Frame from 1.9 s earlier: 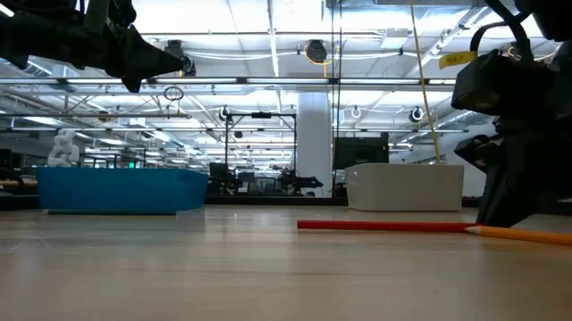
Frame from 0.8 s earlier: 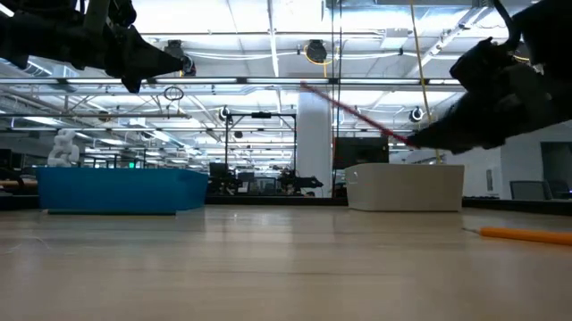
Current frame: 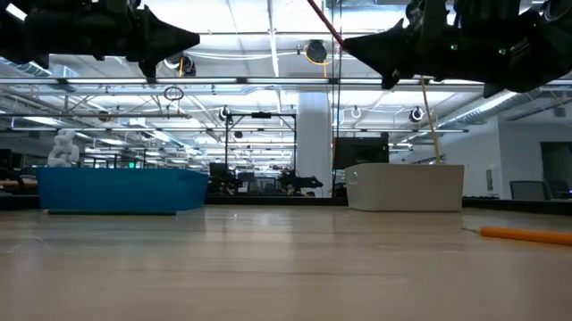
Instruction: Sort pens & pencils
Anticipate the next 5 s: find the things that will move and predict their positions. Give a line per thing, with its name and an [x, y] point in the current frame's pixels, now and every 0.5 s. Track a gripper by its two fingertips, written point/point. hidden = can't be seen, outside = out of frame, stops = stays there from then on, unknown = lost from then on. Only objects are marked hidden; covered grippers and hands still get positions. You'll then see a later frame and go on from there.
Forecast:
red pencil: [320, 14] [310, 59] [365, 135] [398, 161] hidden hidden hidden hidden hidden hidden hidden
robot's left gripper: [200, 38]/[200, 38] [200, 39]/[200, 39] [200, 41]/[200, 41] [200, 41]/[200, 40] [200, 41]/[200, 41] [200, 41]/[200, 40] [200, 42]/[200, 40] [199, 52]/[198, 50] [198, 57]/[197, 55] [128, 136]/[121, 133] [70, 183]/[51, 188]
robot's right gripper: [343, 47]/[343, 47] [345, 87]/[345, 87] [404, 136]/[404, 136] [442, 156]/[442, 156] [435, 160]/[435, 159] [424, 145]/[428, 141] [390, 54]/[387, 63] [376, 26]/[364, 36] [367, 35]/[357, 46] stops

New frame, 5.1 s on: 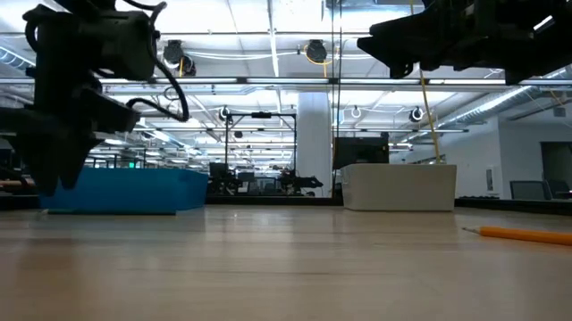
dark green pencil: [108, 212] [108, 212] [108, 212] [109, 213] [111, 212] [119, 220] [128, 228] stops
robot's left gripper: [67, 189]/[46, 195] [65, 198]/[51, 204] [59, 213]/[45, 219] [46, 218]/[45, 218] [49, 210]/[49, 210] [68, 189]/[68, 189] [71, 180]/[71, 180] [16, 211]/[16, 211] [14, 225]/[14, 225] [30, 222]/[30, 222] [21, 224]/[21, 224]

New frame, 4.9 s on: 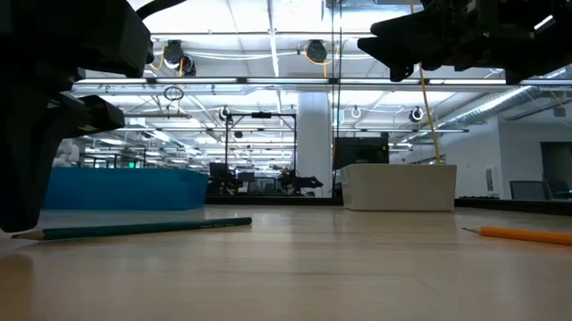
dark green pencil: [131, 229] [131, 229] [131, 229] [94, 230] [91, 225] [100, 218] [99, 214] [72, 218] [52, 226] hidden hidden
robot's left gripper: [21, 224]/[21, 224] [20, 225]/[19, 225] [20, 226]/[20, 226] [21, 226]/[21, 226] [27, 236]/[27, 236] [26, 236]/[26, 236] [20, 238]/[20, 238] [15, 239]/[15, 239] [2, 241]/[2, 241] outside outside
robot's right gripper: [367, 29]/[358, 43] [367, 30]/[358, 43] [367, 30]/[358, 43] [367, 30]/[358, 43] [367, 30]/[358, 44] [323, 108]/[318, 118] [243, 164]/[242, 166] stops

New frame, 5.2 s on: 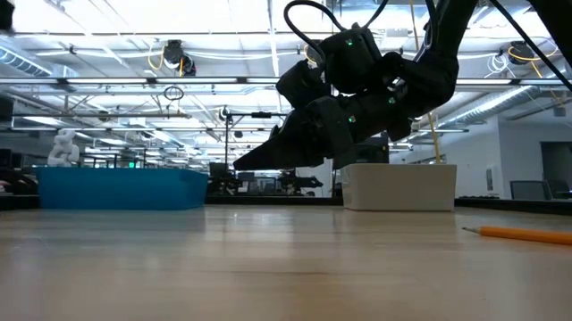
dark green pencil: hidden hidden hidden hidden [1, 217] [1, 217] [5, 218] [28, 223] [56, 224] [73, 224] [73, 224]
robot's left gripper: outside outside outside [110, 203]/[110, 203] [76, 138]/[76, 138] outside outside [55, 229]/[55, 229] [118, 215]/[118, 215] [84, 159]/[84, 159] outside
robot's right gripper: [242, 161]/[241, 164] [242, 161]/[241, 164] [242, 162]/[241, 164] [253, 160]/[250, 163] [303, 129]/[295, 134] [305, 118]/[298, 125] stops

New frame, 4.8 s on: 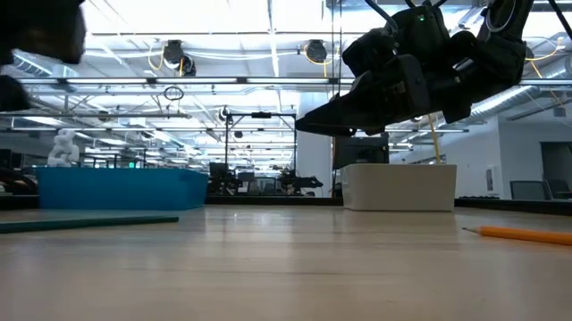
dark green pencil: [73, 224] [73, 224] [70, 222] [67, 220] [64, 218] [64, 218] [64, 218] [65, 218] [66, 217] [70, 214] [82, 206]

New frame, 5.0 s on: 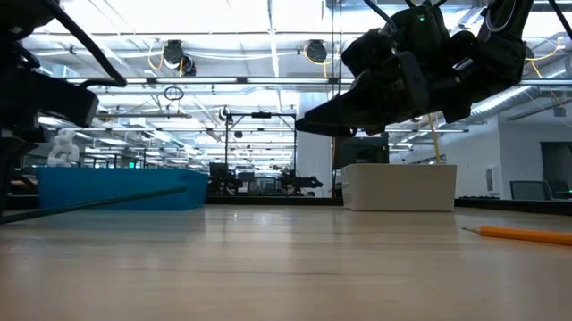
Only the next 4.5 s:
dark green pencil: [82, 206] [83, 206] [84, 206] [84, 206] [86, 206] [93, 206] [97, 206] stops
robot's left gripper: outside outside outside outside outside outside [0, 222]/[0, 222] [1, 222]/[1, 222] [2, 222]/[2, 222] [8, 221]/[8, 221]
robot's right gripper: [304, 118]/[298, 125] [228, 162]/[229, 166] [198, 181]/[200, 182] [196, 178]/[198, 179] [195, 176]/[197, 177] [192, 177]/[193, 179] [192, 181]/[194, 183] [193, 183]/[193, 183] [193, 184]/[194, 185] [194, 188]/[197, 191]

